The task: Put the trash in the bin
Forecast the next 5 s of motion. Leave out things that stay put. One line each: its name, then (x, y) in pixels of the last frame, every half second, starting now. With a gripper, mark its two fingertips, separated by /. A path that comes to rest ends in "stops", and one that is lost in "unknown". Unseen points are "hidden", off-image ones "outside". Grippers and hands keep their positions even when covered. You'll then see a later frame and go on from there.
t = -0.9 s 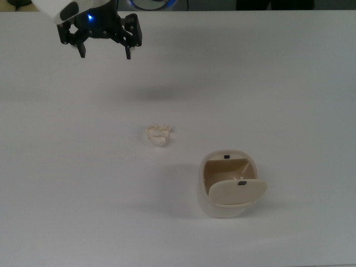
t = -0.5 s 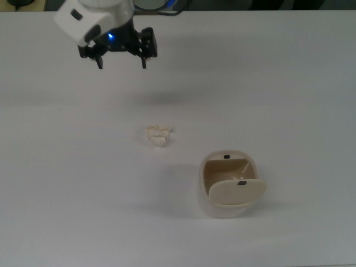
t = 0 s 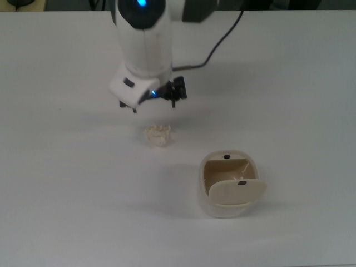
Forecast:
crumpled white paper: (158, 135) (157, 136) (157, 140) (156, 140) (172, 136) (204, 147) (233, 165) hidden hidden hidden hidden
gripper: (137, 110)/(173, 105) (155, 135)/(175, 131) (157, 137)/(160, 137) (155, 137)/(156, 137) (158, 122)/(158, 122) (199, 138)/(200, 138) (231, 165)/(234, 164) (197, 159)/(221, 156) (145, 118)/(181, 117) (104, 80)/(143, 84) (83, 45)/(126, 52)

